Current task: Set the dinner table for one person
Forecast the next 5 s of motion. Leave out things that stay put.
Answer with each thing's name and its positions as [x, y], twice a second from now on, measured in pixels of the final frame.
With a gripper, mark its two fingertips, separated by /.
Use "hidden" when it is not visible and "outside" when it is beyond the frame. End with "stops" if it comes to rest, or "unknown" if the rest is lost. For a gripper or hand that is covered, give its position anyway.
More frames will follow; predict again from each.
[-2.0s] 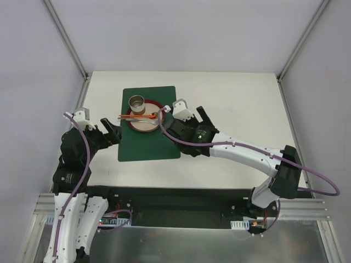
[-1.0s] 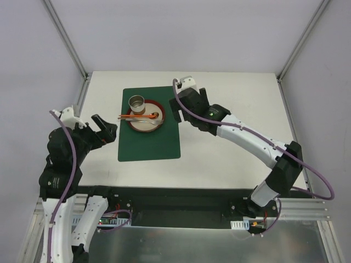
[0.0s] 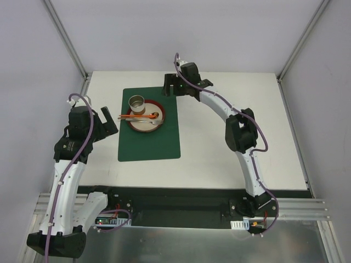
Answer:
green placemat: [149, 123] [149, 123] [149, 123] [149, 123] [149, 123] [151, 124] [154, 126] [160, 127] [162, 127] stops
red-rimmed plate: [146, 116] [146, 116] [146, 116] [146, 116] [146, 116] [145, 117] [148, 120] [154, 121] [155, 121] [156, 121] [158, 121]
metal cup: [137, 105] [137, 105] [137, 105] [137, 105] [137, 105] [136, 107] [137, 113] [143, 113] [145, 113] stops
orange-handled spoon: [139, 116] [139, 116] [139, 116] [139, 116] [139, 116] [139, 117] [142, 123] [148, 124] [150, 124] [151, 124] [153, 124]
silver fork: [141, 121] [141, 121] [141, 121] [141, 121] [142, 121] [142, 122] [147, 126] [153, 127] [155, 127] [156, 127] [158, 127]
robot's left gripper: [92, 132]/[114, 124] [93, 132]/[114, 124] [93, 131]/[114, 123] [93, 131]/[114, 123] [93, 131]/[114, 123] [93, 131]/[114, 123] [93, 131]/[114, 123] [94, 131]/[115, 123] [94, 131]/[115, 123] [95, 131]/[116, 124] [106, 135]/[126, 128]
robot's right gripper: [163, 94]/[176, 93] [158, 114]/[170, 111] [160, 118]/[169, 116] [160, 117]/[167, 116] [162, 118]/[167, 118] [163, 116]/[163, 116] [167, 117]/[167, 118] [172, 118]/[172, 118] [175, 117]/[175, 117] stops

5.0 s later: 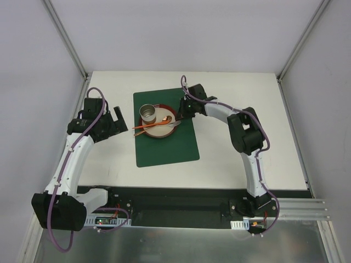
red-rimmed plate: [159, 121] [162, 121] [163, 121] [163, 121] [164, 121] [164, 121] [165, 121] [166, 120] [167, 120] [168, 120] [172, 119]
metal cup: [148, 113] [151, 113] [153, 113] [153, 113] [153, 113] [153, 113] [155, 113] [156, 113] [156, 113] [157, 113] [161, 112]
orange-handled spoon: [153, 124] [156, 124] [158, 124] [158, 124] [158, 124] [159, 124] [160, 124] [161, 124] [162, 124] [162, 124] [166, 122]
silver fork: [158, 127] [162, 126] [163, 126] [163, 126] [164, 126] [164, 126] [166, 125] [167, 125] [168, 125] [168, 125] [172, 124]
robot's left gripper: [107, 136]/[126, 128] [111, 137]/[130, 130] [115, 139]/[133, 132] [120, 146]/[137, 137] [127, 145]/[142, 138] [138, 150]/[152, 144] [142, 154]/[153, 148] [146, 154]/[153, 151] [149, 154]/[149, 154] stops
robot's right gripper: [177, 118]/[177, 118] [180, 117]/[180, 117] [182, 117]/[182, 117] [182, 117]/[182, 117] [182, 117]/[182, 117] [182, 117]/[182, 117] [184, 117]/[184, 117] [185, 116]/[185, 116] [185, 116]/[185, 116] [185, 116]/[186, 116] [190, 116]/[190, 116]

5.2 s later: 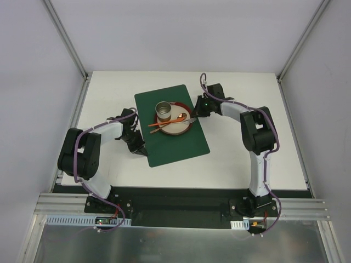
red-rimmed plate: [174, 118] [186, 115] [193, 113] [203, 112] [219, 109] [227, 109] [229, 110] [231, 111] stops
metal cup: [163, 111] [176, 106] [184, 104] [195, 101] [214, 97] [224, 96] [228, 98] [231, 99] stops
orange-handled spoon: [168, 122] [180, 117] [187, 115] [196, 112] [213, 108] [220, 107] [223, 108] [226, 109] stops
silver fork: [174, 124] [184, 120] [190, 118] [199, 116] [213, 111] [220, 110] [223, 111] [225, 111] stops
robot's left gripper: [146, 154]/[147, 154] [146, 154]/[147, 154] [146, 154]/[147, 153] [146, 153]/[146, 152] [145, 153]/[145, 153] [145, 154]/[145, 154] [144, 154]/[144, 154] [143, 154]/[144, 153] [143, 154]/[144, 154] [145, 156]/[146, 156] [148, 161]/[153, 159]
robot's right gripper: [192, 115]/[192, 115] [204, 113]/[205, 113] [212, 113]/[212, 113] [221, 115]/[221, 115] [235, 116]/[235, 116] [244, 118]/[244, 118] [245, 119]/[245, 119] [247, 121]/[248, 122] [248, 121]/[253, 128] [247, 116]/[254, 122] [218, 117]/[227, 120]

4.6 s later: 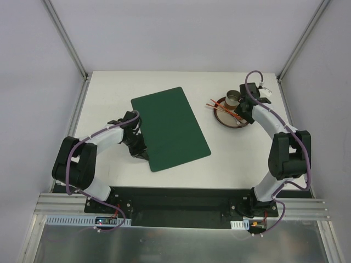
robot's left gripper: [148, 158]/[149, 158] [145, 161]/[154, 157] [144, 159]/[154, 155] [143, 150]/[153, 147] [146, 139]/[146, 139] [150, 137]/[150, 137] [148, 137]/[148, 137] [148, 123]/[149, 123] [144, 119]/[145, 119] [145, 123]/[145, 123] [144, 126]/[144, 126]
robot's right gripper: [241, 114]/[249, 119] [212, 120]/[221, 123] [205, 123]/[213, 125] [197, 129]/[204, 130] [189, 142]/[189, 142] [189, 142]/[189, 142] [189, 142]/[189, 142] stops

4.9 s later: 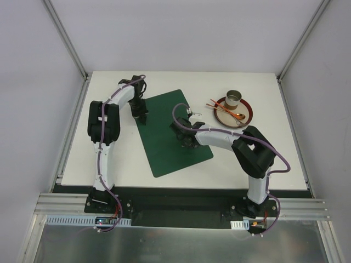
green placemat: [169, 133] [169, 135] [169, 138] [169, 139] [169, 139] [169, 139] [168, 139] [166, 139] [167, 136] [169, 131] [171, 127]
robot's left gripper: [144, 125]/[145, 125] [141, 131]/[141, 131] [143, 142]/[143, 142] [147, 151]/[147, 151] [146, 152]/[148, 151] [144, 137]/[154, 136] [139, 131]/[148, 129] [137, 130]/[146, 129] [135, 130]/[144, 129] stops
robot's right gripper: [190, 145]/[190, 145] [191, 144]/[191, 144] [195, 138]/[195, 138] [198, 123]/[198, 123] [200, 115]/[200, 115] [203, 115]/[203, 115] [189, 143]/[189, 143] [180, 149]/[180, 149] [181, 148]/[181, 148] [184, 135]/[184, 135] [191, 126]/[191, 126]

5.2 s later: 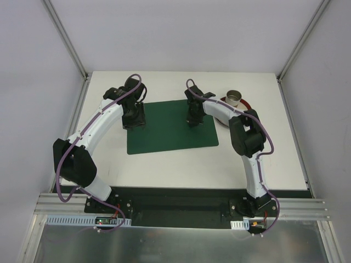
robot's left gripper: [133, 129]/[142, 128] [132, 136]/[141, 135] [132, 139]/[140, 138] [139, 141]/[140, 141] [143, 144]/[144, 144] [144, 144]/[145, 144] [144, 144]/[145, 144] [144, 144]/[144, 144] [143, 144]/[144, 144] [142, 139]/[143, 138] [140, 135]/[140, 135]
robot's right gripper: [191, 126]/[191, 126] [192, 124]/[192, 124] [192, 120]/[196, 121] [199, 109]/[199, 109] [206, 109]/[206, 109] [210, 106]/[210, 106] [212, 106]/[212, 106] [213, 107]/[213, 107] [218, 107]/[218, 107] stops

